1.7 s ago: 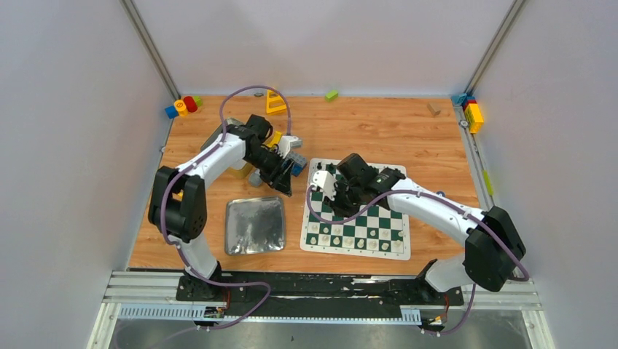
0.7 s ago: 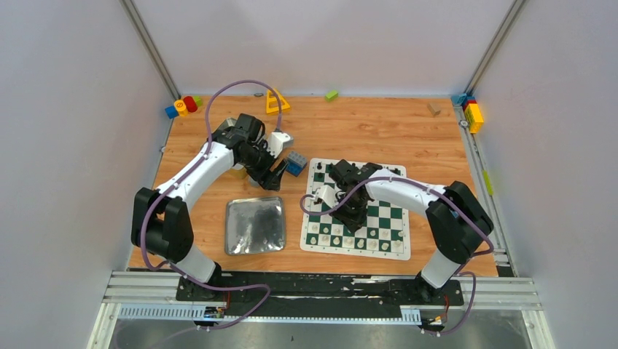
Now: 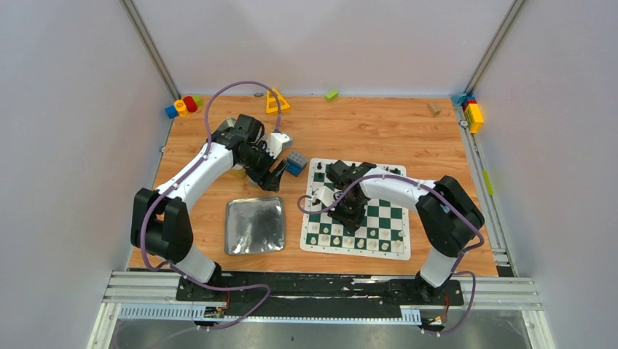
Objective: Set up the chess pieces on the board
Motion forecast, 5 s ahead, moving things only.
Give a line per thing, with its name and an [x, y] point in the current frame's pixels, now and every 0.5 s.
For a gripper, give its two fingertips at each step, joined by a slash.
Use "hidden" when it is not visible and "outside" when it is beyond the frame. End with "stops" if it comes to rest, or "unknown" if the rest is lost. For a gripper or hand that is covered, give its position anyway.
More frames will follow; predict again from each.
robot's left gripper: [265, 177]/[278, 190] [265, 177]/[278, 190] [263, 177]/[277, 191] [243, 201]/[253, 220] [234, 229]/[238, 245] [238, 229]/[237, 245] [245, 233]/[243, 249] [255, 228]/[256, 244] [256, 236]/[256, 252] [254, 245]/[254, 257] [249, 247]/[249, 256]
robot's right gripper: [351, 232]/[352, 230] [351, 233]/[352, 230] [350, 233]/[352, 226] [344, 211]/[348, 202] [343, 208]/[346, 201] [350, 207]/[353, 200] [354, 207]/[358, 201] [356, 207]/[360, 201] [357, 208]/[361, 202] stops

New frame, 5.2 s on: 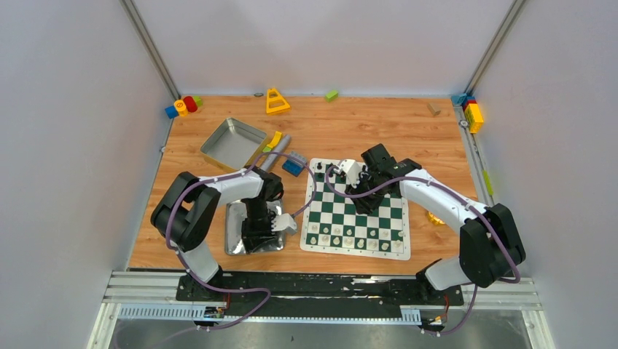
robot's left gripper: [249, 248]/[248, 253] [249, 251]/[249, 252] [244, 242]/[244, 249] [234, 244]/[234, 258] [236, 246]/[234, 261] [236, 247]/[234, 260] [240, 246]/[237, 259] [240, 249]/[239, 256] [241, 250]/[240, 253] [242, 249]/[242, 251] [245, 234]/[245, 236]
robot's right gripper: [359, 212]/[362, 206] [359, 213]/[362, 207] [359, 214]/[362, 208] [358, 214]/[362, 209] [359, 215]/[362, 210] [359, 215]/[362, 210] [359, 215]/[362, 211] [359, 216]/[362, 212] [360, 216]/[363, 211] [360, 212]/[363, 207] [357, 197]/[360, 193]

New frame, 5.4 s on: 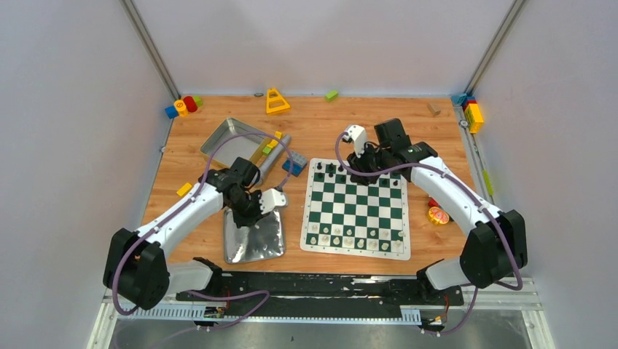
robot's left gripper: [252, 224]/[253, 226] [273, 203]/[273, 204] [293, 193]/[293, 194] [296, 196]/[296, 196] [289, 198]/[291, 199] [291, 182]/[295, 187] [268, 176]/[274, 182] [259, 174]/[268, 183] stops
robot's right gripper: [352, 179]/[355, 175] [345, 165]/[348, 160] [322, 187]/[324, 181] [304, 198]/[305, 192] [312, 191]/[314, 185] [332, 178]/[335, 173] [322, 186]/[326, 180] [315, 188]/[319, 181] stops

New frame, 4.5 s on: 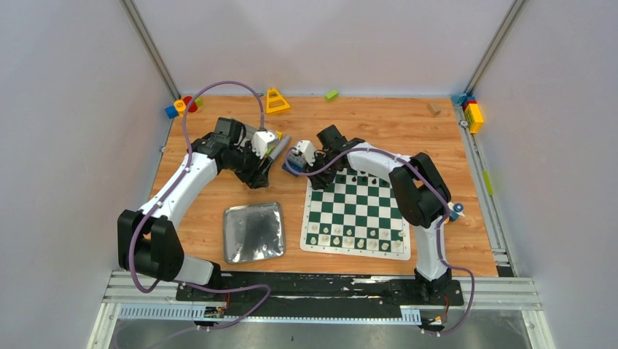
robot's left gripper: [258, 175]/[268, 185] [258, 175]/[267, 184] [257, 174]/[266, 184] [257, 171]/[267, 180] [280, 163]/[286, 170] [303, 160]/[306, 163] [309, 164]/[311, 167] [310, 165]/[311, 167] [310, 166]/[311, 168] stops
robot's right gripper: [314, 188]/[317, 181] [314, 188]/[316, 182] [315, 186]/[316, 182] [313, 181]/[314, 178] [311, 172]/[312, 169] [312, 171]/[313, 169] [312, 171]/[313, 168] [313, 169]/[315, 166] stops

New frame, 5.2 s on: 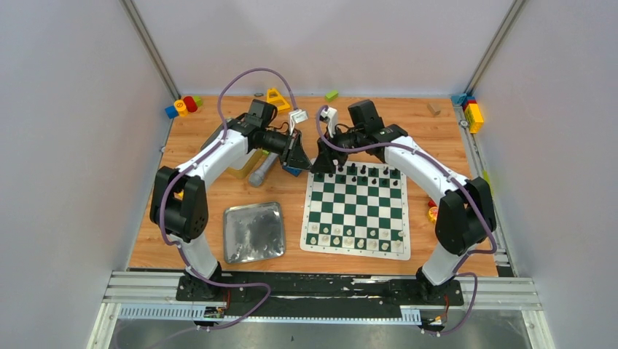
white chess piece: [312, 170] hidden hidden hidden hidden hidden hidden hidden hidden [360, 232] [360, 232]
robot's left gripper: [314, 169]/[314, 169] [319, 187]/[319, 187] [355, 212]/[355, 212] [363, 224]/[363, 224] [361, 228]/[361, 228] [361, 232]/[361, 232] [362, 231]/[362, 231] [363, 230]/[362, 236] [364, 223]/[363, 234] [356, 204]/[355, 221] [271, 148]/[287, 168]
robot's right gripper: [313, 169]/[319, 160] [369, 149]/[380, 142] [418, 147]/[431, 146] [419, 148]/[433, 146] [419, 149]/[432, 147] [419, 149]/[432, 147] [419, 149]/[431, 147] [418, 149]/[431, 147] [418, 150]/[430, 148] [417, 150]/[431, 149] [421, 144]/[446, 143]

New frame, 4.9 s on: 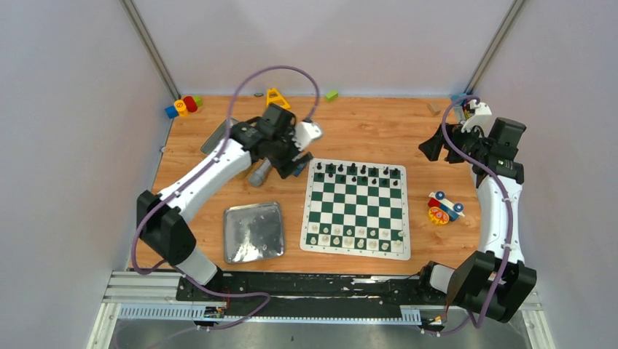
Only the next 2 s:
robot's left gripper: [283, 152]/[295, 172] [223, 131]/[250, 142] [206, 132]/[236, 139] [199, 142]/[229, 147] [200, 142]/[230, 148]
robot's right gripper: [421, 145]/[444, 144] [426, 140]/[454, 139] [417, 155]/[444, 149] stops

